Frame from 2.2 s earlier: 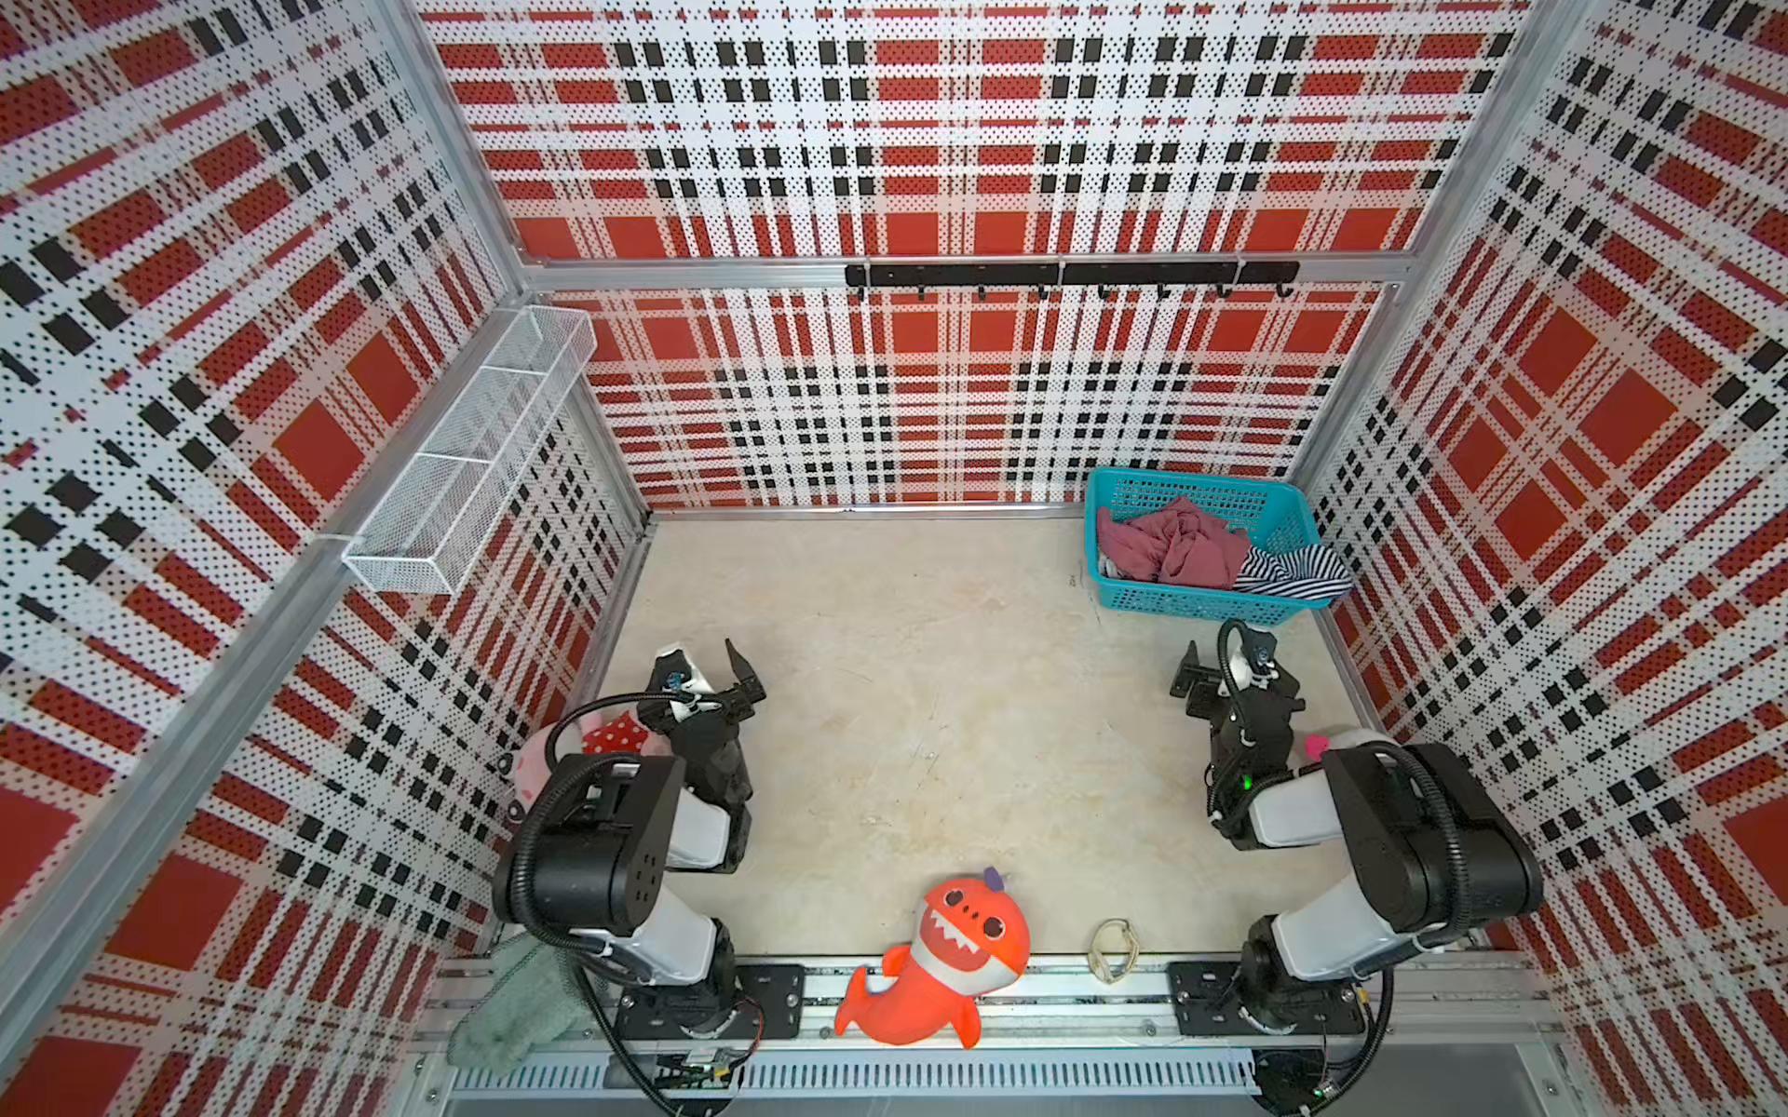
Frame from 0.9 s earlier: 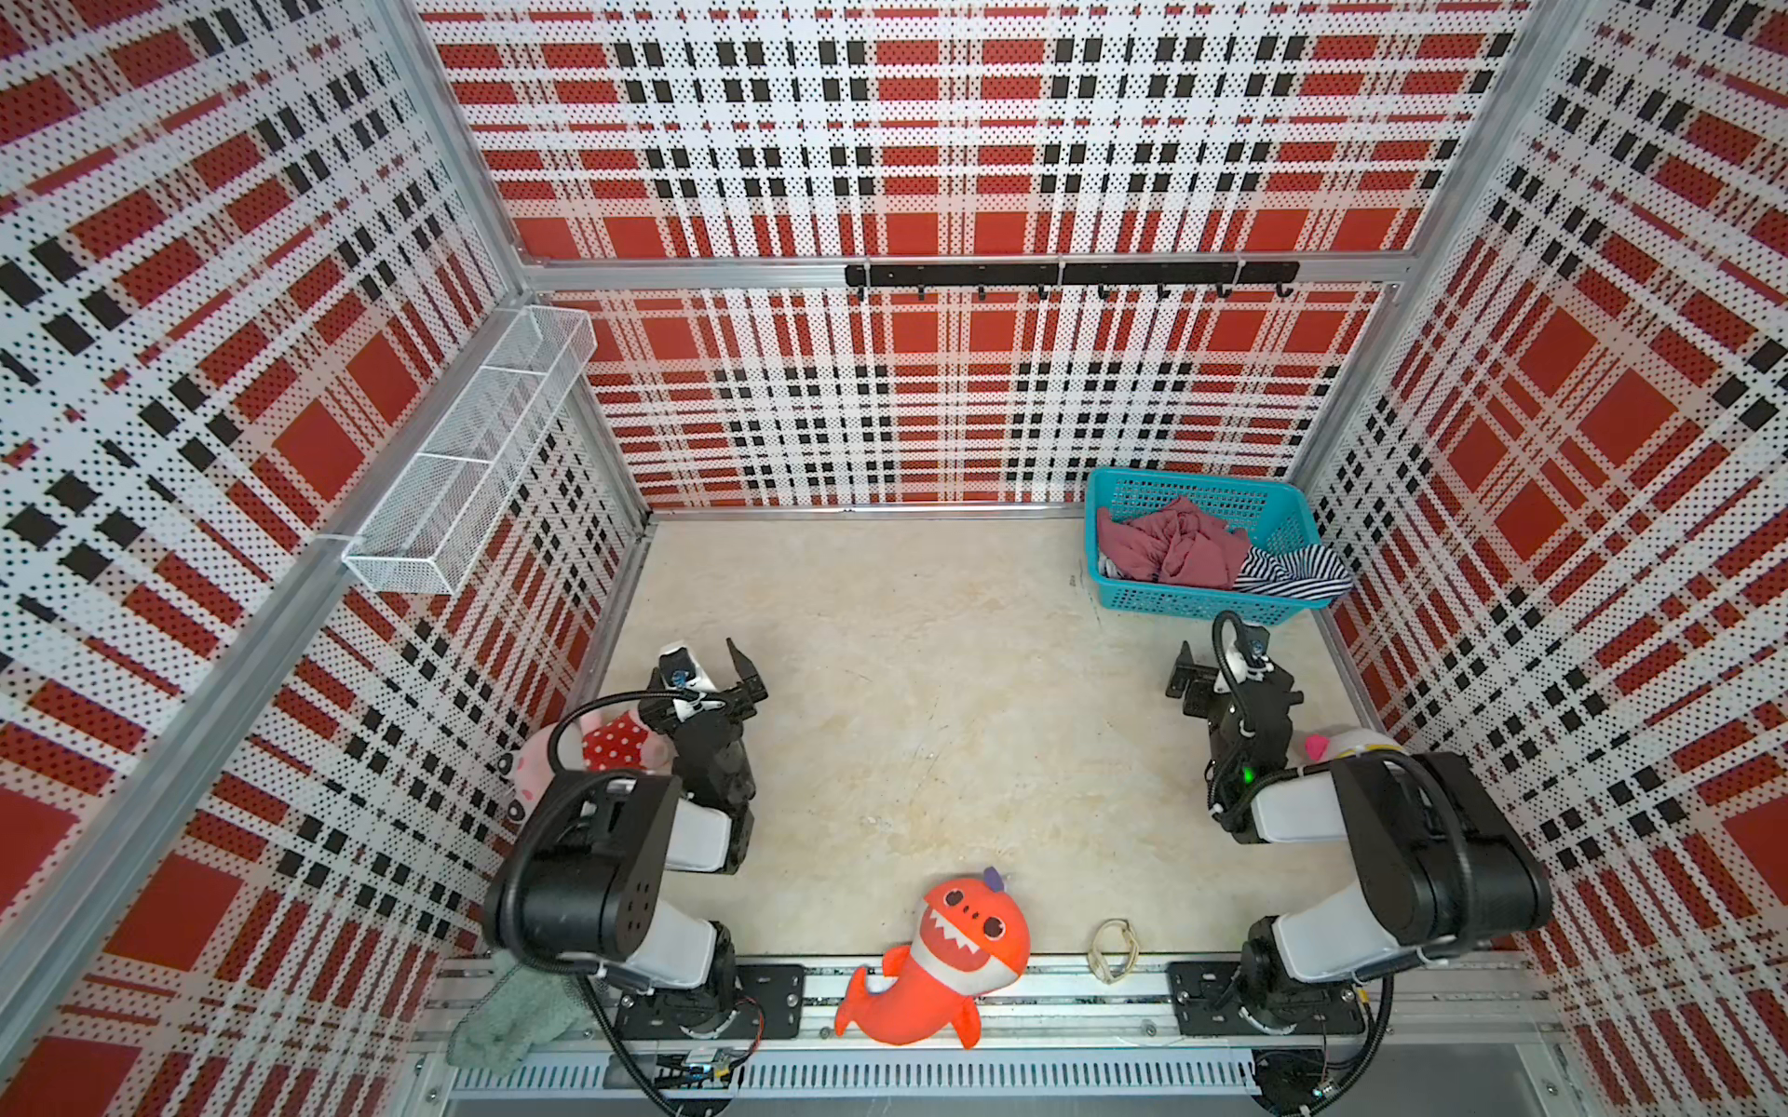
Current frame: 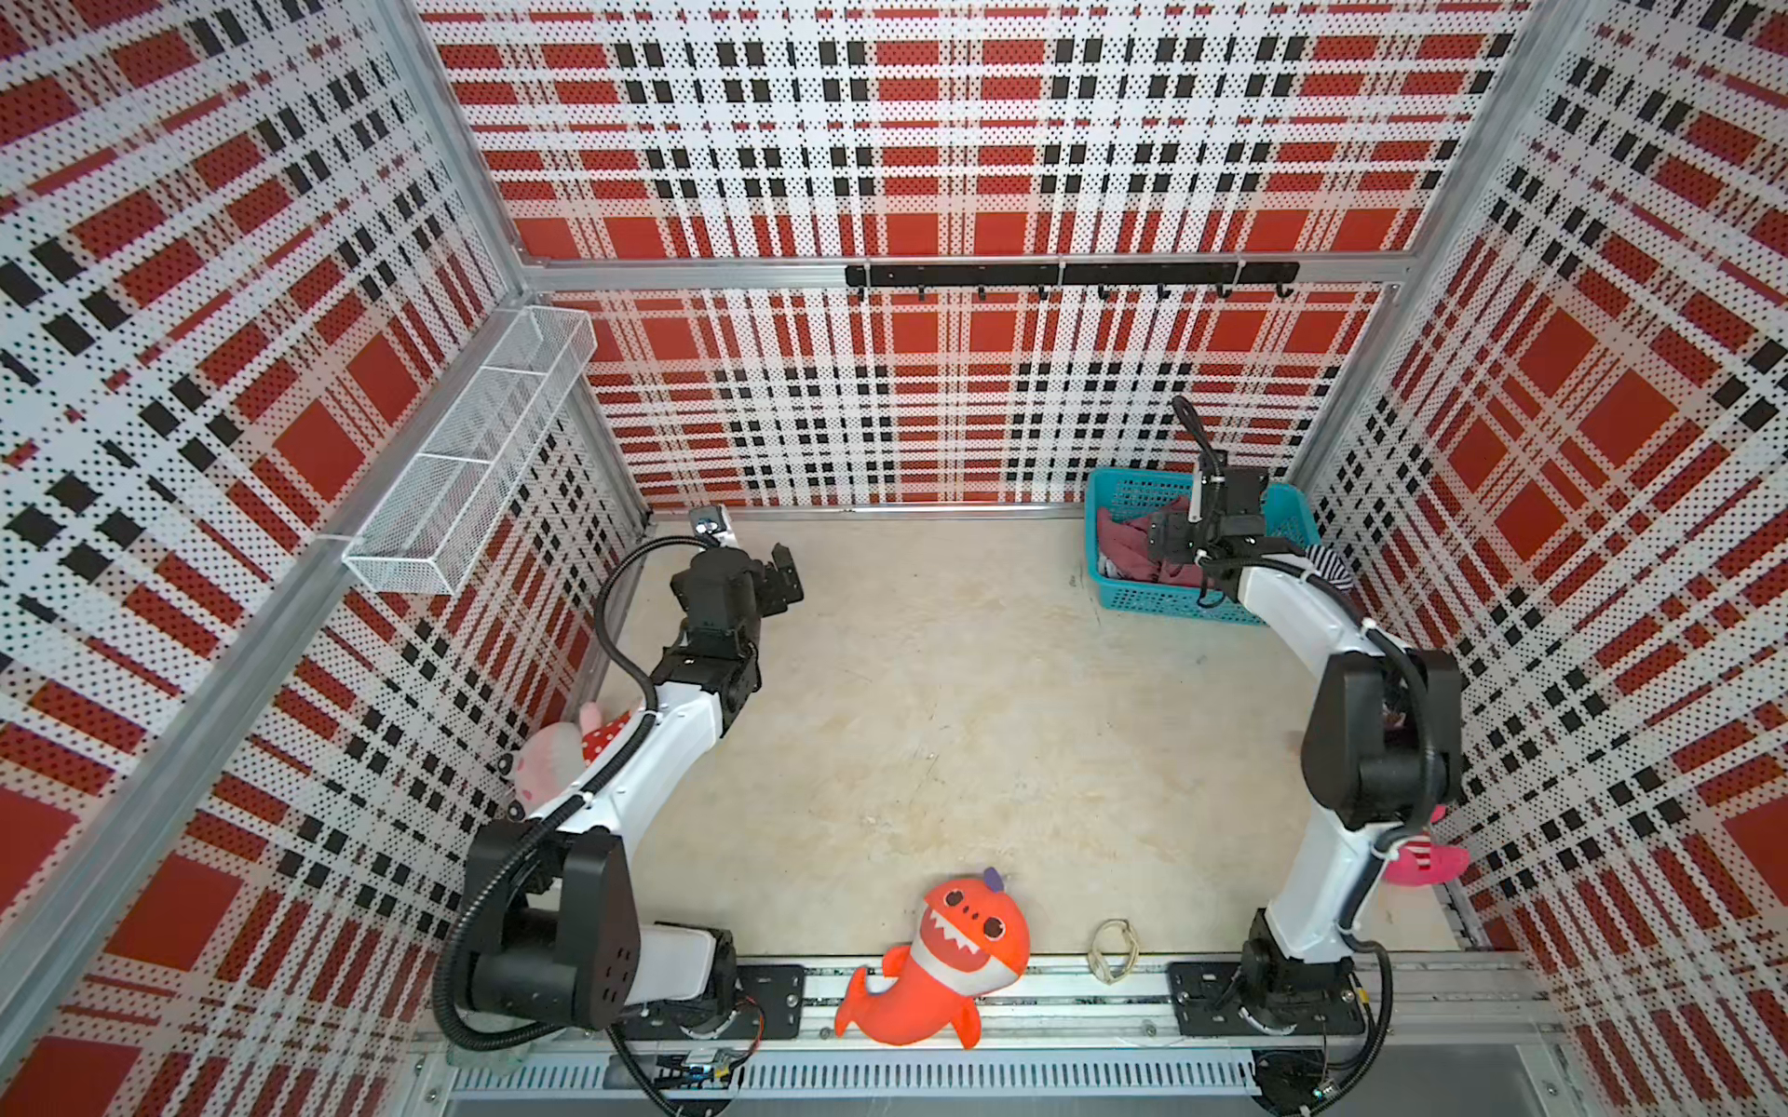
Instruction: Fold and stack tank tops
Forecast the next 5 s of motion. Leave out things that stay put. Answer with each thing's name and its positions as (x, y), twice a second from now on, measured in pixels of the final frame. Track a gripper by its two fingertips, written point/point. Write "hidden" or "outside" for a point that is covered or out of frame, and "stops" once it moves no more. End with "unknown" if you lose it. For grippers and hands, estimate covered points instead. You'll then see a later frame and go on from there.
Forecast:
maroon tank top: (1173, 545) (1173, 545) (1180, 523) (1153, 509) (1033, 596) (965, 643) stops
left gripper: (760, 561)/(782, 545) (768, 564)/(791, 547) (776, 562)/(796, 545) (787, 557)/(804, 541) (777, 551)/(792, 538) (785, 551)/(798, 540) (812, 558)/(823, 548) (805, 557)/(816, 547) (798, 554)/(810, 543) stops
right gripper: (1159, 542)/(1165, 525) (1154, 548)/(1159, 534) (1188, 510)/(1191, 501) (1176, 466)/(1179, 455) (1068, 541)/(1071, 530) (999, 624)/(1004, 611) (982, 707)/(992, 688) (948, 718)/(962, 698) (949, 712)/(959, 695) (954, 709)/(963, 697) (964, 687)/(971, 676)

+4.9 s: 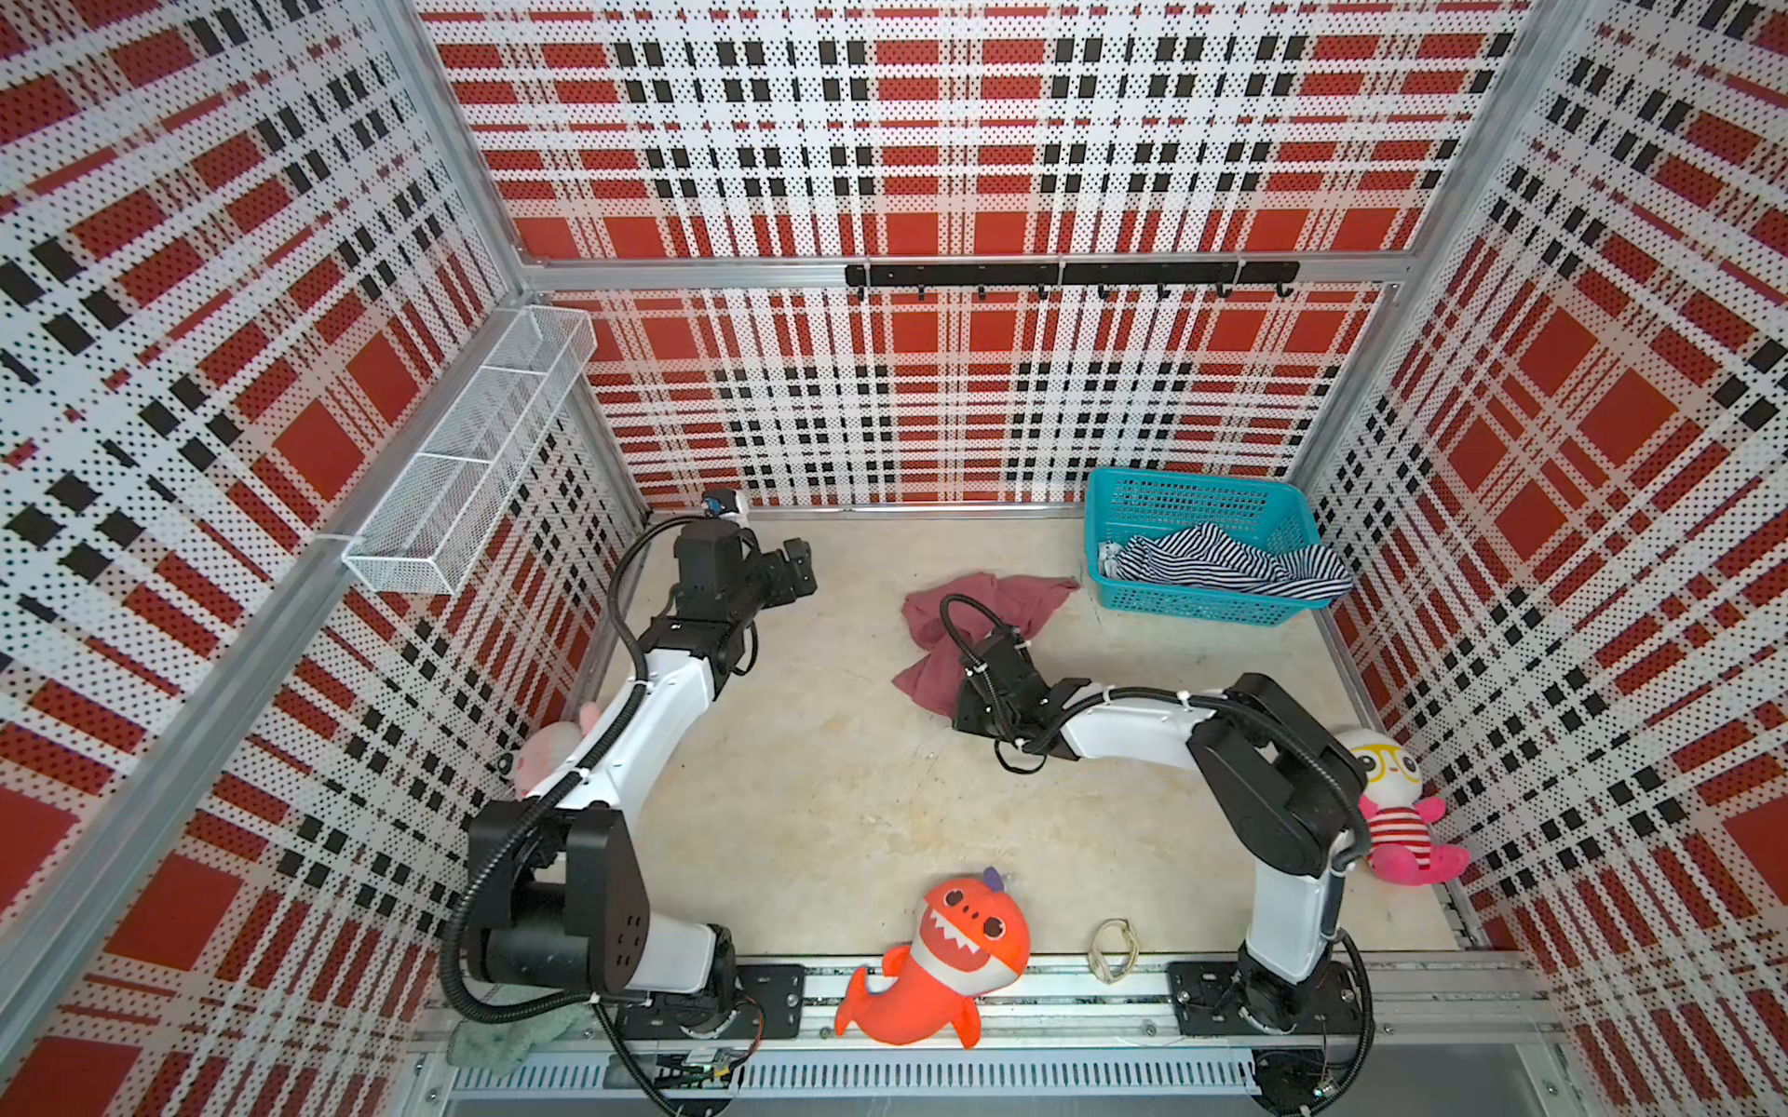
maroon tank top: (972, 634) (991, 655) (1003, 673) (1004, 673) (1005, 673) (1000, 674) (992, 676) (983, 673) (983, 673) (983, 674) (996, 682)
left gripper: (791, 550)/(802, 539) (850, 587)/(866, 581) (932, 670)/(947, 659) (978, 719)/(991, 699) (972, 704)/(982, 688) (937, 700)/(944, 689) (891, 690)/(894, 681) stops
right gripper: (953, 709)/(961, 698) (1015, 663)/(1022, 652) (1037, 662)/(1045, 651) (1032, 662)/(1040, 651) (1037, 663)/(1045, 652) (1048, 666)/(1058, 653) (1064, 670)/(1076, 653) (972, 718)/(983, 698) (978, 716)/(986, 700) (989, 716)/(997, 705) (1055, 701)/(1061, 690)

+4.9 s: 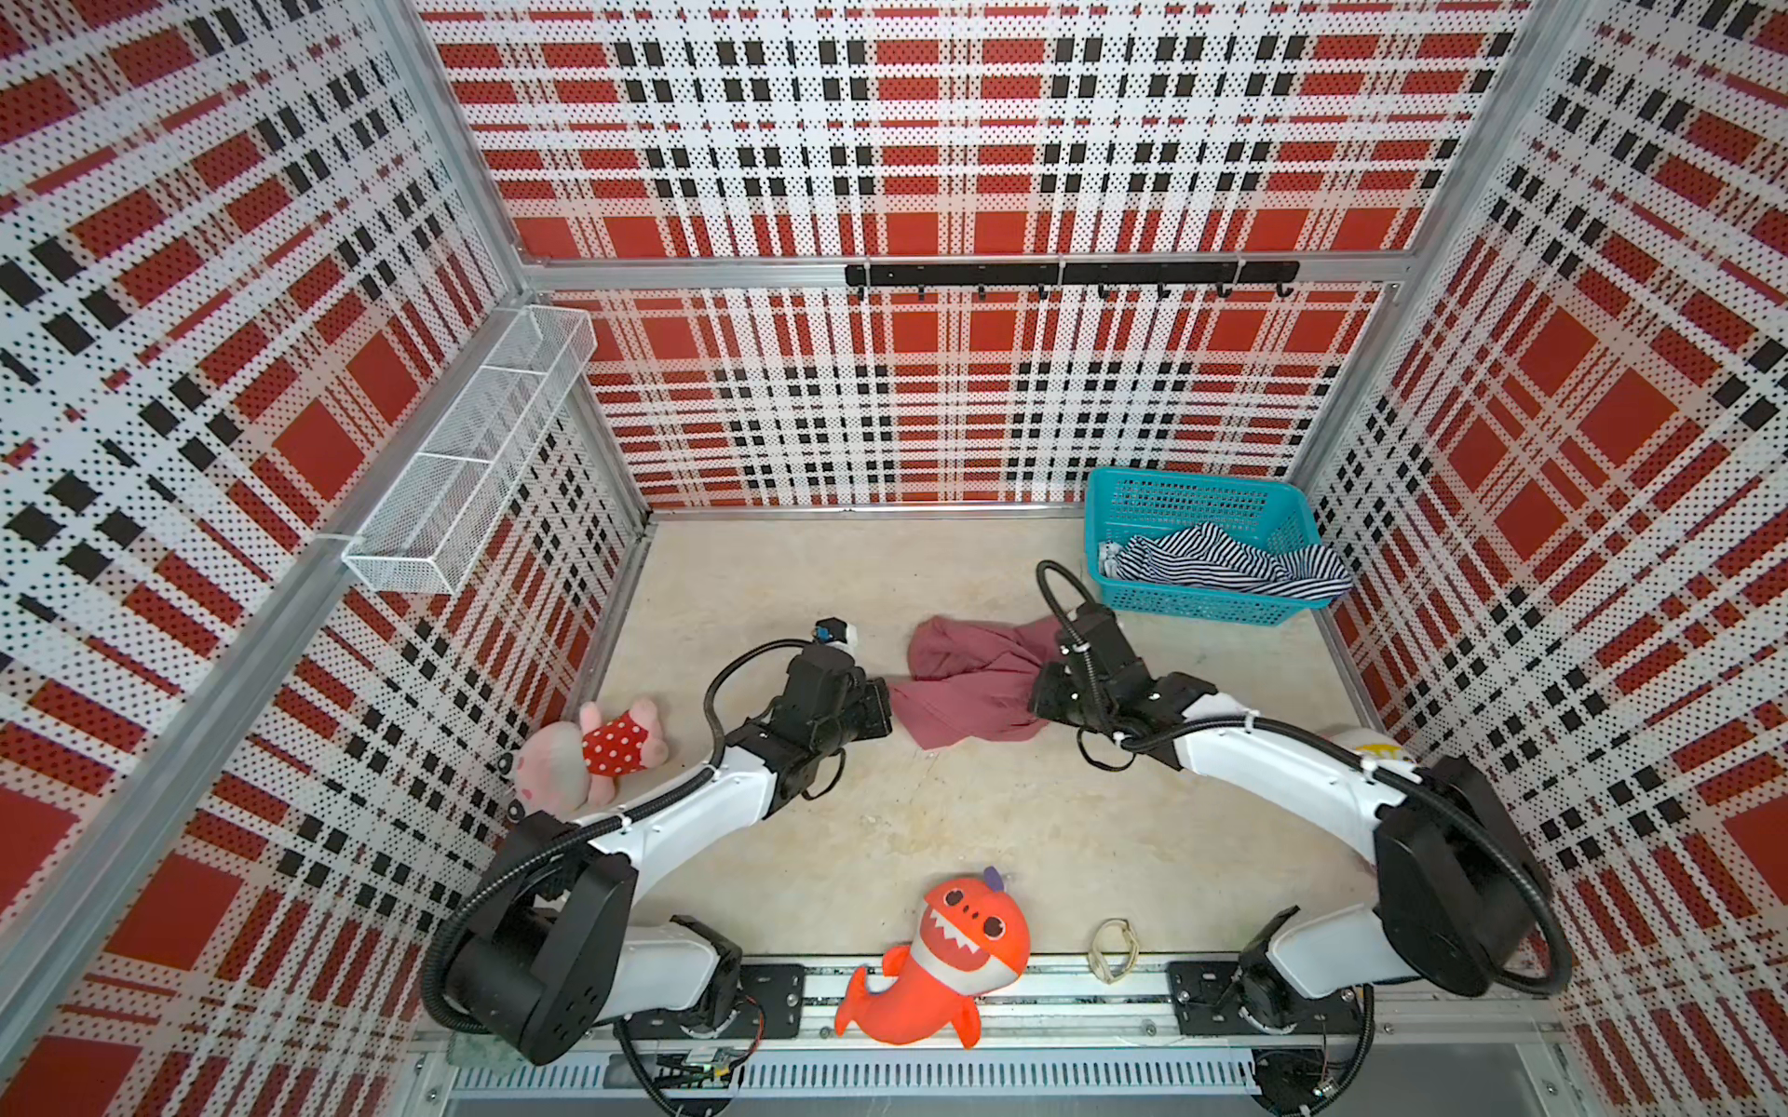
maroon tank top: (983, 679) (1046, 694) (1079, 724) (1081, 726) (1077, 708) (1040, 647) (1003, 653) (1020, 704) stops
left gripper: (888, 690)/(891, 681) (946, 734)/(949, 726) (968, 758)/(974, 744) (1027, 796)/(1040, 777) (1013, 765)/(1024, 750) (937, 633)/(939, 622) (928, 661)/(928, 648) (916, 754)/(919, 734) (931, 775)/(934, 757) (946, 796)/(949, 780) (951, 775)/(954, 762)
right gripper: (1034, 698)/(1039, 687) (1141, 711)/(1147, 700) (1164, 736)/(1169, 724) (1162, 737)/(1168, 726) (1154, 679)/(1159, 668) (1128, 570)/(1134, 559) (1120, 586)/(1126, 575) (1148, 656)/(1154, 645) stops

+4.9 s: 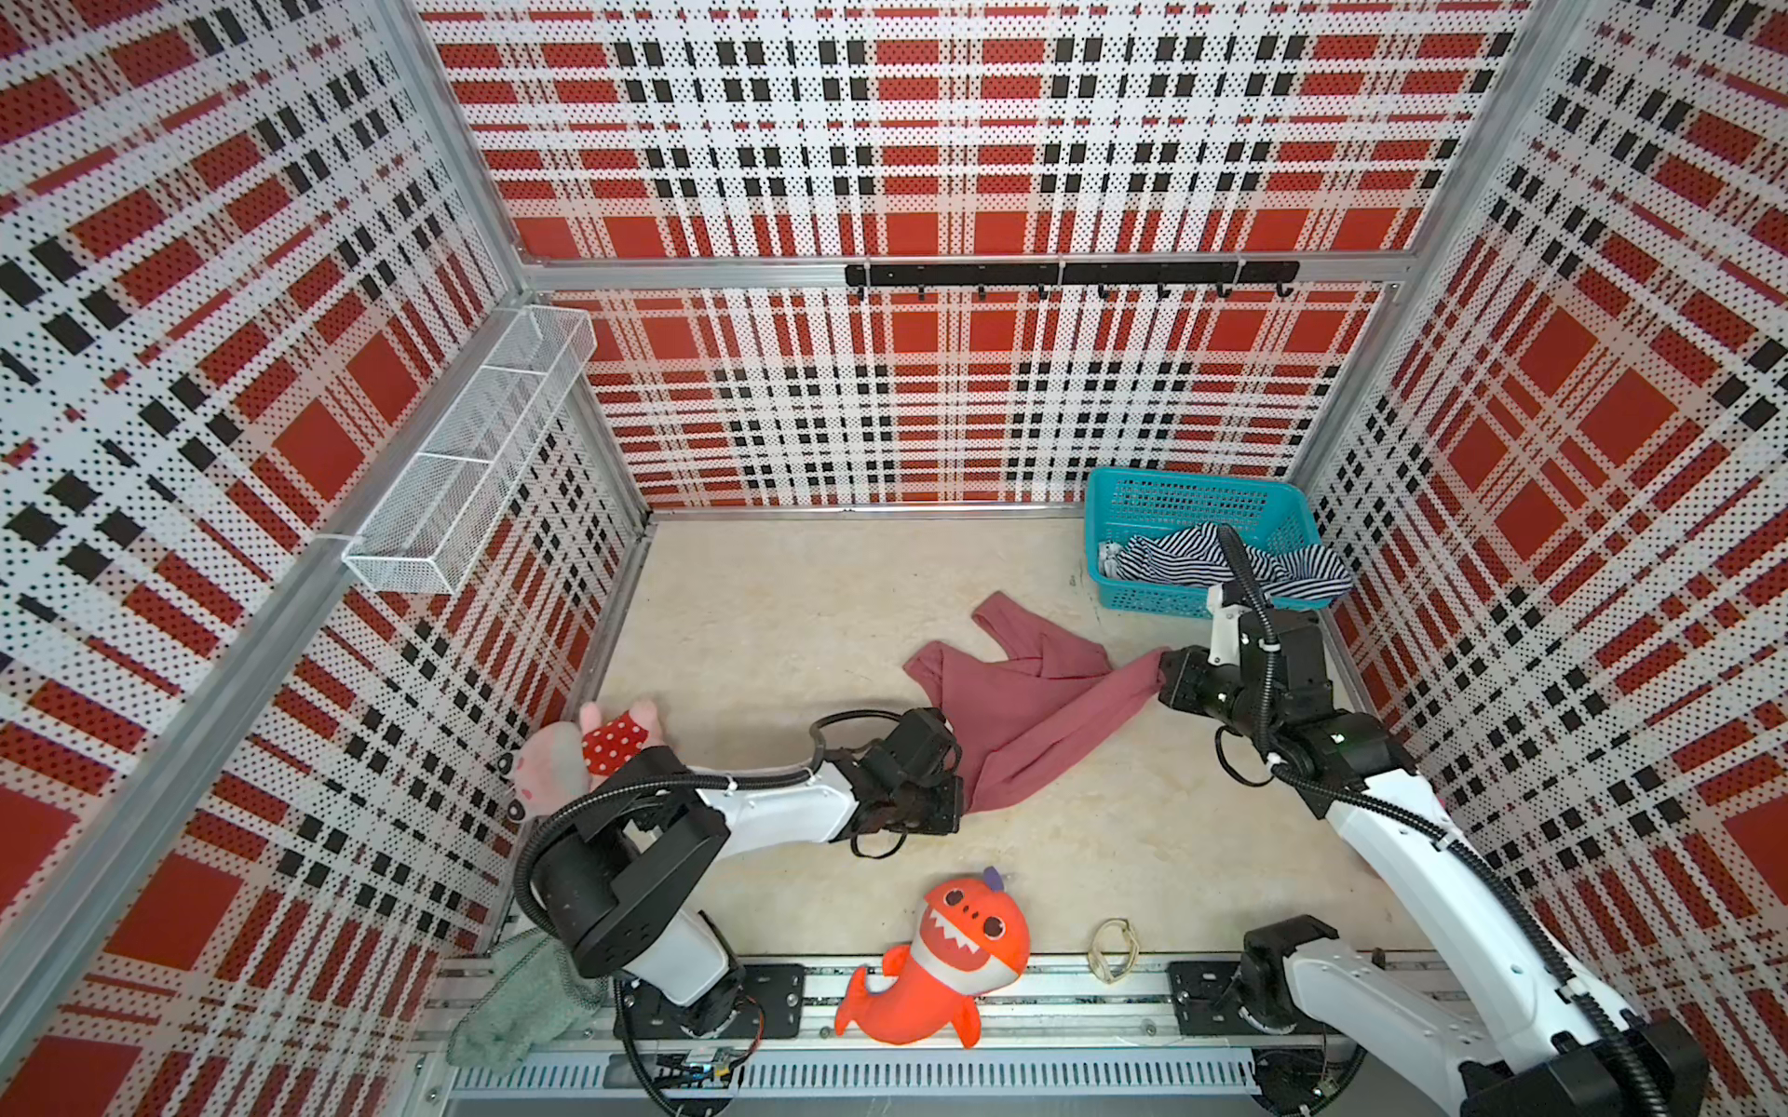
maroon tank top: (1023, 704) (1009, 659) (974, 580) (942, 539) (923, 567) (907, 607) (901, 695) stops
left gripper: (958, 813)/(961, 799) (923, 624)/(926, 615) (808, 480)/(811, 471) (722, 420)/(725, 411) (710, 470)/(713, 462) (709, 518)/(712, 510) (749, 554)/(752, 546) (808, 552)/(813, 544) (829, 523)/(842, 514) (823, 626)/(832, 616) (862, 575)/(871, 566)
right gripper: (1159, 662)/(1165, 651) (1129, 594)/(1135, 583) (1128, 520)/(1135, 511) (1121, 491)/(1129, 483) (1094, 533)/(1101, 525) (1067, 566)/(1072, 558) (1037, 564)/(1042, 556) (1012, 558)/(1016, 546) (1002, 553)/(1014, 536) (988, 680)/(999, 664) (926, 760)/(937, 745)

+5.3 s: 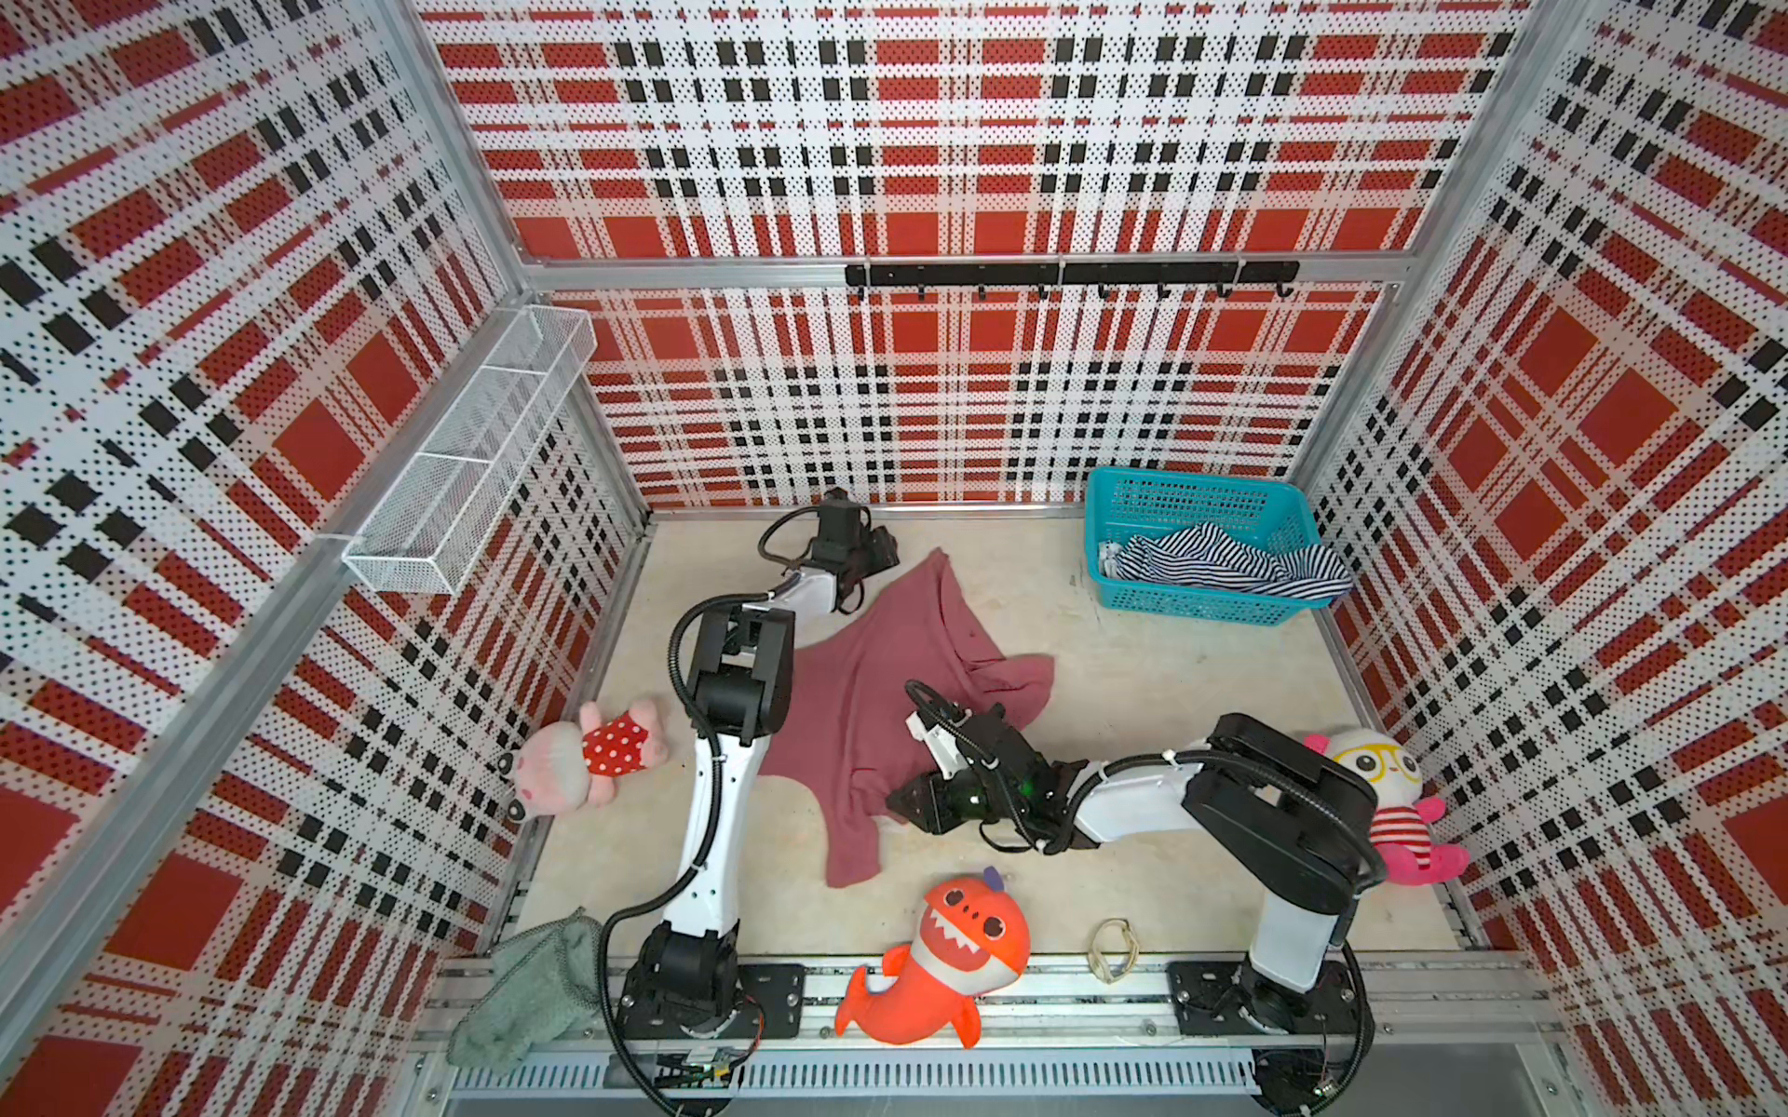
maroon tank top: (894, 707) (888, 715) (892, 714) (909, 699) (925, 675) (917, 666) stops
left gripper: (886, 545)/(894, 536) (897, 558)/(902, 545) (872, 637)/(878, 626) (870, 646)/(875, 636) (874, 625)/(880, 616) (853, 666)/(858, 654) (834, 713)/(841, 699) (830, 762)/(841, 745) stops
right gripper: (888, 807)/(900, 793) (1009, 679)/(1014, 667) (1025, 677)/(1029, 666) (1060, 711)/(1063, 700) (1082, 749)/(1087, 735) (1077, 742)/(1089, 724) (1073, 735)/(1090, 712) (1073, 733)/(1092, 708) (1063, 748)/(1080, 726) (1053, 762)/(1064, 747) (1056, 768)/(1063, 757)

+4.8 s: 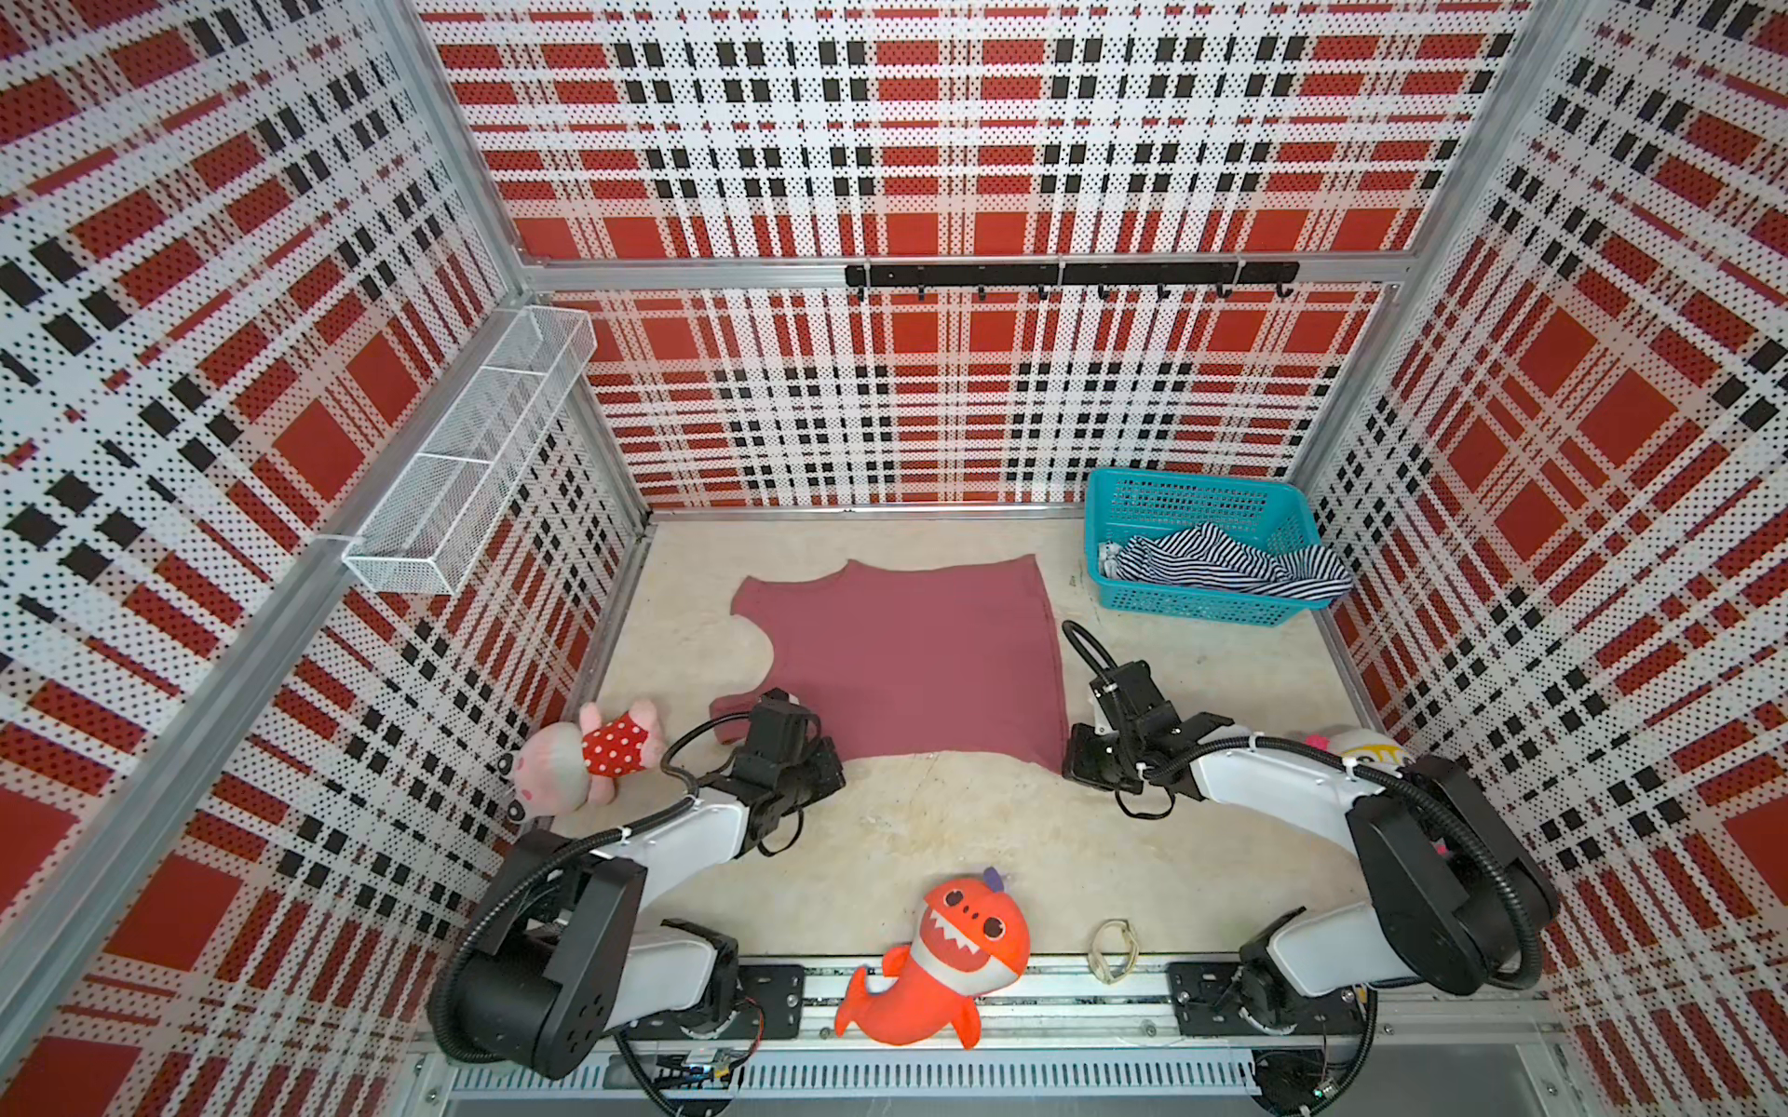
left gripper: (835, 762)/(838, 754) (830, 768)/(832, 760) (827, 771)/(830, 762) (824, 774)/(827, 765) (824, 774)/(827, 765) (824, 774)/(827, 765) (841, 768)/(844, 760) (846, 723)/(849, 715) (855, 707)/(858, 698) (863, 693)/(866, 684) (863, 687)/(866, 679)
right gripper: (1062, 765)/(1067, 754) (1048, 774)/(1056, 762) (1050, 779)/(1056, 765) (1062, 782)/(1067, 760) (1028, 790)/(1037, 774) (1039, 790)/(1045, 779) (1056, 799)/(1062, 787) (1050, 737)/(1053, 729) (1048, 707)/(1050, 698) (1042, 684)/(1045, 676) (1042, 676)/(1045, 667)

